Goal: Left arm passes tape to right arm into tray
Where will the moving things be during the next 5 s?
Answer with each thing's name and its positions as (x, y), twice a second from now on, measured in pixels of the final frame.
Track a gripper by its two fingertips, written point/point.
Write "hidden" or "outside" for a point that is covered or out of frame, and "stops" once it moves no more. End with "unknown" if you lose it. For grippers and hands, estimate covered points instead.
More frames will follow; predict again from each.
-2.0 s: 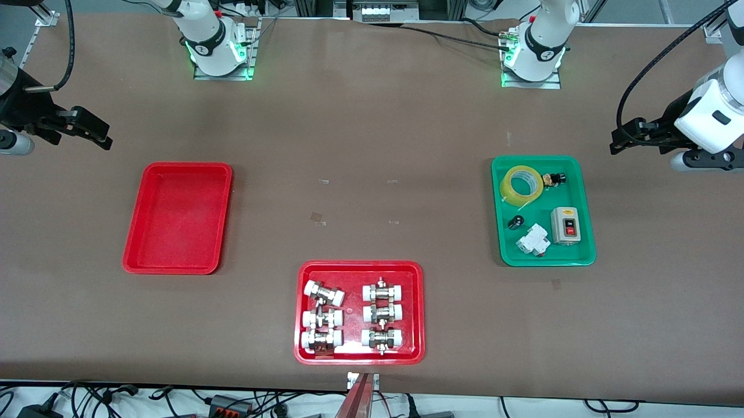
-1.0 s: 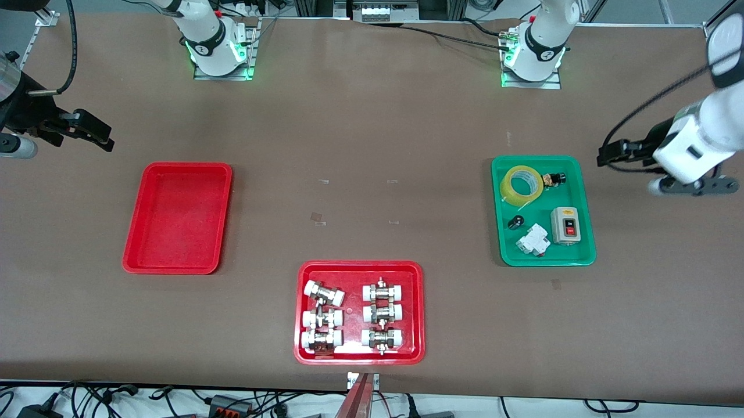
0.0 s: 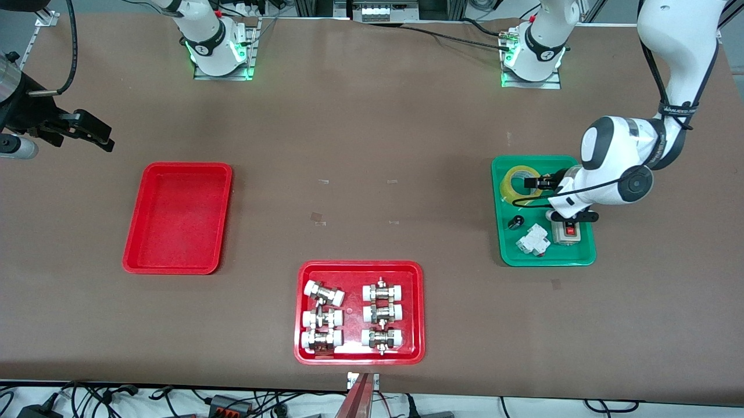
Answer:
yellow tape roll: (521, 186) (521, 186) (521, 186) (523, 185) (532, 175) (512, 162) (399, 183) (322, 203) (298, 212) (293, 211) (292, 212)
robot's left gripper: (527, 183)/(555, 184) (526, 183)/(550, 183) (526, 184)/(542, 184) (533, 184)/(539, 184) (546, 177)/(554, 177) (536, 152)/(546, 154) (403, 178)/(412, 178) (327, 201)/(334, 199) (305, 200)/(311, 196) (298, 199)/(303, 194) (299, 201)/(304, 196)
robot's right gripper: (63, 143)/(109, 147) (63, 143)/(109, 147) (63, 143)/(109, 147) (63, 143)/(109, 147) (62, 143)/(109, 148) (60, 143)/(106, 148) (70, 144)/(115, 148) (130, 140)/(164, 132) (190, 176)/(209, 157) (237, 214)/(252, 191) (265, 227)/(282, 206)

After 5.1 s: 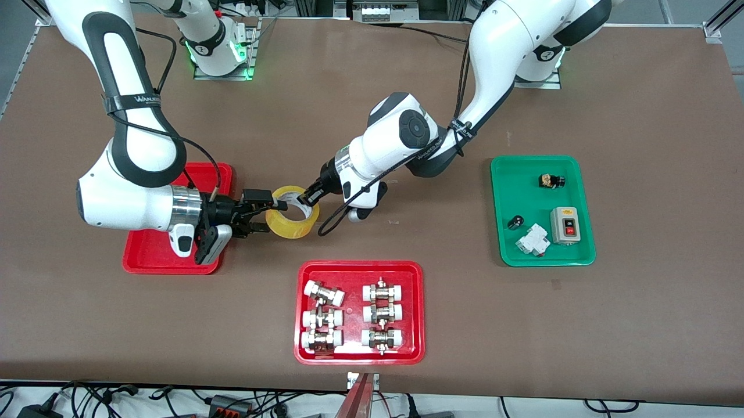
yellow tape roll: (292, 212) (292, 212) (292, 212) (273, 215) (226, 215) (200, 209) (190, 210) stops
robot's left gripper: (299, 201)/(304, 196) (298, 201)/(303, 196) (297, 208)/(307, 197) (356, 222)/(378, 195) (455, 206)/(476, 172) (531, 180)/(568, 156) (563, 182)/(610, 176) (577, 175)/(624, 168) (592, 172)/(639, 165) (600, 157)/(649, 153) (607, 146)/(656, 142)
robot's right gripper: (269, 227)/(285, 207) (279, 223)/(288, 212) (279, 223)/(288, 212) (272, 225)/(281, 215) (206, 223)/(214, 216) (186, 216)/(192, 209) (177, 220)/(187, 210) (162, 233)/(181, 214) (120, 220)/(152, 204) (84, 172)/(126, 167) (47, 135)/(94, 138)

